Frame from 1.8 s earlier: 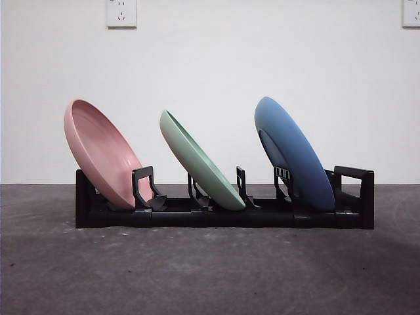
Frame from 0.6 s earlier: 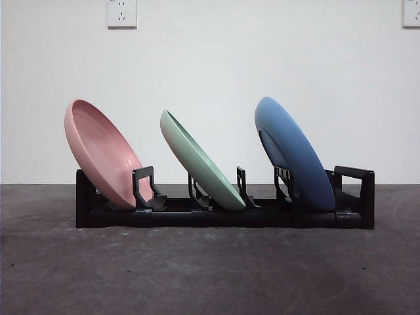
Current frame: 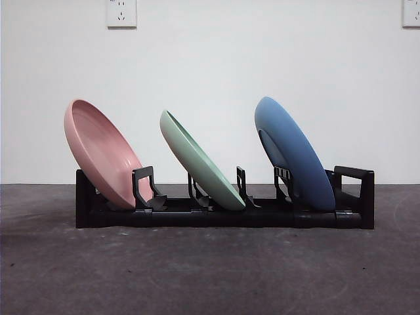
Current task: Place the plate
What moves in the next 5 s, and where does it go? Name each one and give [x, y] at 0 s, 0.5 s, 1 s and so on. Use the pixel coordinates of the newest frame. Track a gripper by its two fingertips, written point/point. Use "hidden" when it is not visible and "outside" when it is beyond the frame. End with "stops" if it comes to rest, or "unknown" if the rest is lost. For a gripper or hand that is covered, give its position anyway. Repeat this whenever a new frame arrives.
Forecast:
blue plate: [295, 154] [295, 154] [295, 154] [295, 154] [295, 154] [291, 147] [289, 62] [328, 21] [310, 120] [234, 231] [209, 264]
right gripper: outside [392, 28]/[419, 49] [328, 44]/[367, 66] [260, 73]/[289, 90] [254, 98]/[273, 102] [258, 102]/[263, 100] [259, 7]/[265, 5] outside [274, 122]/[282, 116] [208, 256]/[215, 244] [191, 305]/[198, 287]

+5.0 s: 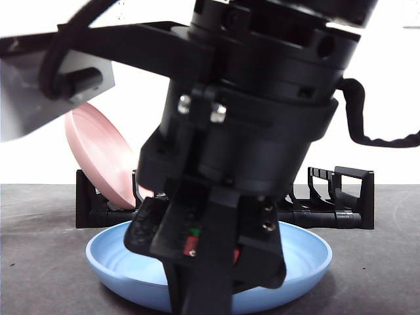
pink plate: [108, 155] [108, 155] [108, 155] [108, 155] [108, 155] [107, 154] [102, 141] [82, 104] [76, 76] [57, 61] [71, 73]
left gripper: outside outside outside [43, 73]/[86, 60] [57, 92]/[90, 86] [70, 107]/[91, 107] [73, 95]/[78, 95] [49, 60]/[55, 60] [37, 36]/[45, 36] [5, 14]/[14, 11] outside
right gripper: [194, 306]/[200, 289] [126, 279]/[155, 247] [175, 9]/[210, 21] [350, 72]/[376, 73] [356, 74]/[382, 75] [357, 75]/[384, 76] [360, 76]/[387, 77] [360, 76]/[387, 77] [362, 77]/[388, 78] [368, 79]/[395, 80] [370, 80]/[397, 81]

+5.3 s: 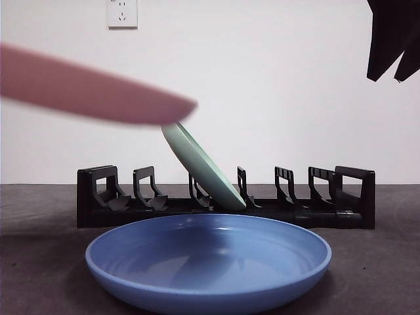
pink plate: [82, 81] [93, 183] [135, 203] [172, 242] [202, 249] stops
green plate: [201, 161] [201, 161] [201, 161] [201, 161] [201, 161] [201, 161] [201, 161] [201, 161] [201, 161] [201, 161] [196, 147]
left gripper: outside outside [34, 176]/[43, 172] [71, 214]/[80, 210] [95, 230]/[104, 227] [74, 173]/[133, 154] [0, 23]/[20, 12] outside outside outside outside
right gripper: [371, 80]/[398, 81] [373, 81]/[400, 81] [373, 81]/[400, 81] [373, 81]/[400, 81] [373, 81]/[400, 81] [371, 80]/[398, 81] [321, 53]/[348, 67] [202, 60]/[229, 81] [154, 99]/[183, 111] [155, 119]/[176, 122] [156, 108]/[165, 106]

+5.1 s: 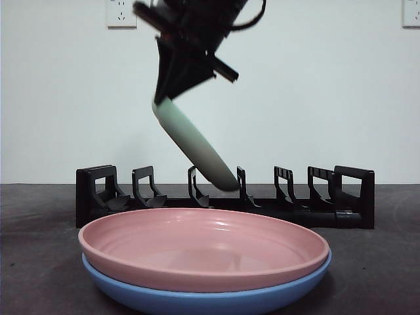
green plate: [195, 143] [180, 65] hidden hidden hidden [259, 110] [215, 192] [195, 229] [195, 230] [206, 237] [206, 237]
right gripper: [157, 105]/[162, 102] [146, 20]/[151, 17] outside outside outside [240, 76]/[247, 68] [222, 203]/[227, 190] [203, 242]/[209, 228] [168, 165]/[183, 157] [191, 44]/[218, 45] [353, 22]/[365, 23]

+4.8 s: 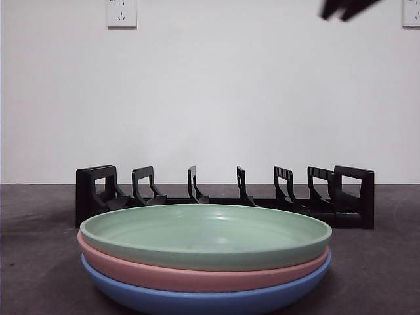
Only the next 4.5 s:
right gripper: [324, 18]/[344, 20] [387, 27]/[391, 27] [382, 17]/[385, 17] [381, 17]/[385, 17] [382, 16]/[385, 16] [382, 16]/[385, 16] outside outside outside outside

